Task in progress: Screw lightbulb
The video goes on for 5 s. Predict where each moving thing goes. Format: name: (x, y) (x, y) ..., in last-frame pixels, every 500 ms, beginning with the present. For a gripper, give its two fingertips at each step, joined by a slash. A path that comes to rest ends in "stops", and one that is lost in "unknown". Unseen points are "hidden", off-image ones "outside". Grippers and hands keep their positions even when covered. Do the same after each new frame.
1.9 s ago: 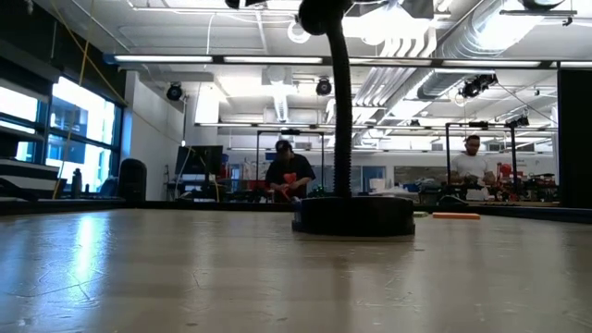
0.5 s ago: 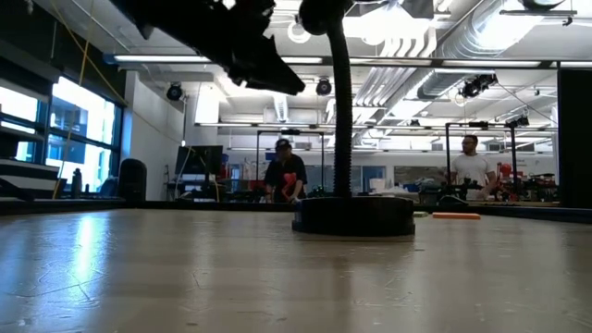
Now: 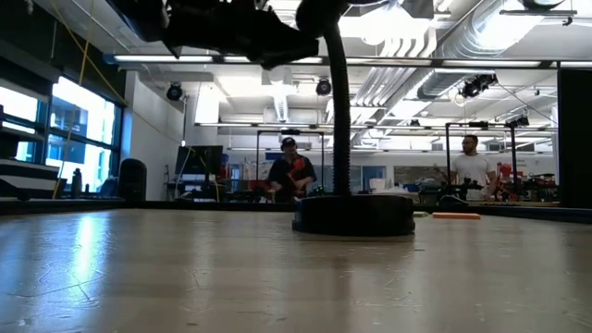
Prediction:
black gooseneck desk lamp: (347, 120) (335, 117) (336, 117) (337, 117) (332, 117) (323, 117) (322, 117) (323, 117) (324, 117) (329, 118) (330, 118)
robot's left gripper: (317, 52)/(317, 46) (317, 38)/(319, 35) (310, 46)/(312, 44) (281, 78)/(283, 74) (291, 53)/(294, 50) (295, 42)/(298, 40) (283, 63)/(286, 63) (291, 57)/(289, 51) (297, 41)/(295, 34) stops

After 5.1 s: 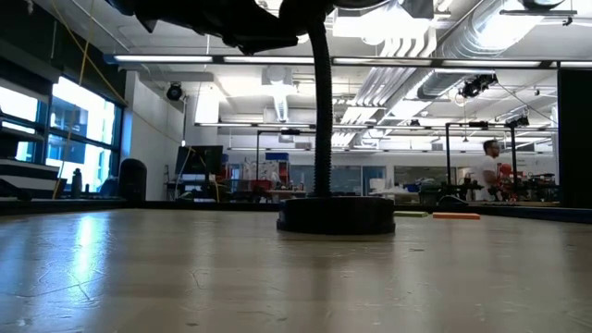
black gooseneck desk lamp: (330, 118) (330, 118) (333, 118) (341, 118) (346, 118) (351, 118) stops
robot's left gripper: (297, 41)/(295, 35) (297, 40)/(295, 34) (297, 39)/(296, 33) (300, 33)/(298, 26) (299, 33)/(297, 27) (298, 35)/(296, 28) (300, 29)/(298, 23) (303, 10)/(301, 3) (304, 5)/outside (303, 7)/(300, 0) (314, 36)/(314, 32)

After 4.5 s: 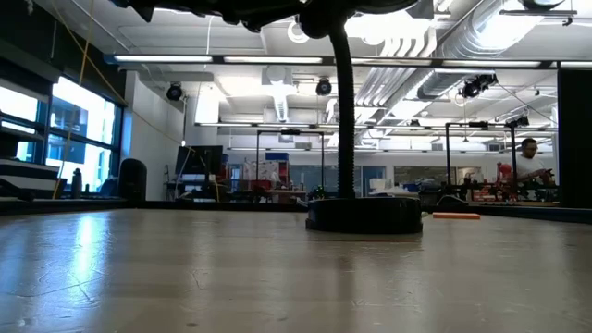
robot's left gripper: (303, 7)/(300, 0) (314, 36)/(314, 32) (317, 13)/(317, 7) (307, 53)/(310, 49) (339, 67)/(345, 64) (349, 59)/(352, 56) (348, 49)/(349, 48) (348, 53)/(349, 51) stops

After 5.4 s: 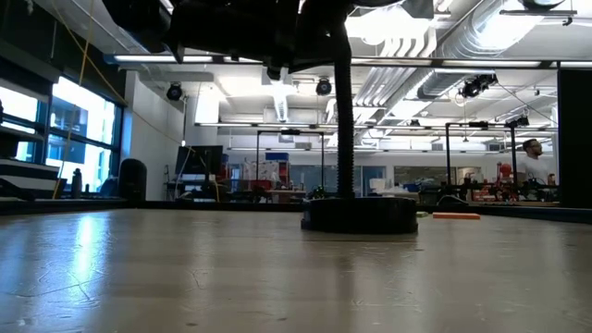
black gooseneck desk lamp: (352, 118) (352, 118) (351, 118) (316, 115) (307, 114) stops
robot's left gripper: (345, 56)/(347, 54) (345, 56)/(347, 54) (342, 58)/(344, 56) (309, 64)/(309, 63) (291, 94)/(296, 89) (268, 126)/(275, 119) (262, 93)/(270, 83) (251, 69)/(260, 62) (253, 42)/(264, 40) (263, 49)/(273, 47) (268, 46)/(276, 41)
robot's right gripper: outside outside outside outside outside outside/(433, 4) outside outside outside outside outside/(324, 5)

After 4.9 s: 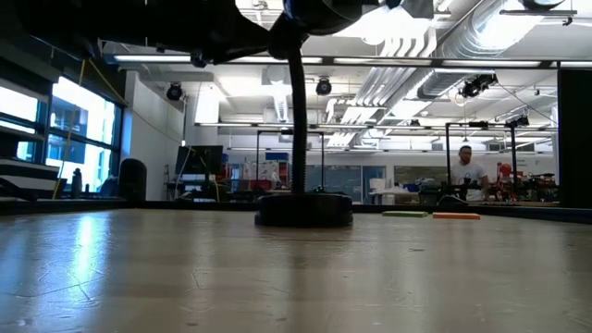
robot's right gripper: outside/(326, 1) (308, 3)/outside (325, 13)/outside outside outside/(328, 12) (306, 6)/(317, 2) (324, 1)/outside outside/(330, 15) (304, 11)/(318, 20) (321, 16)/outside outside/(335, 9)

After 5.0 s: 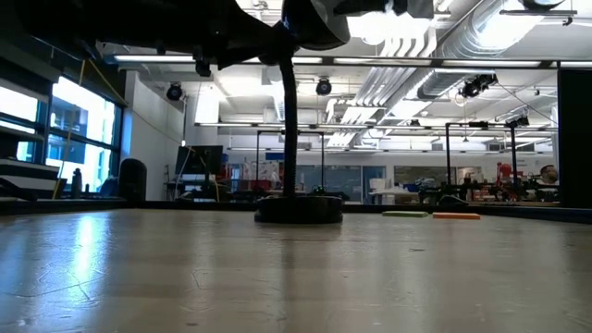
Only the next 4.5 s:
robot's right gripper: outside/(335, 9) (303, 4)/(320, 27) (310, 22)/(314, 9) (323, 1)/outside (309, 12)/(328, 32) (308, 26)/(321, 34) (325, 28)/(322, 2) outside/(338, 10) (307, 12)/(322, 36) (309, 16)/(318, 19)

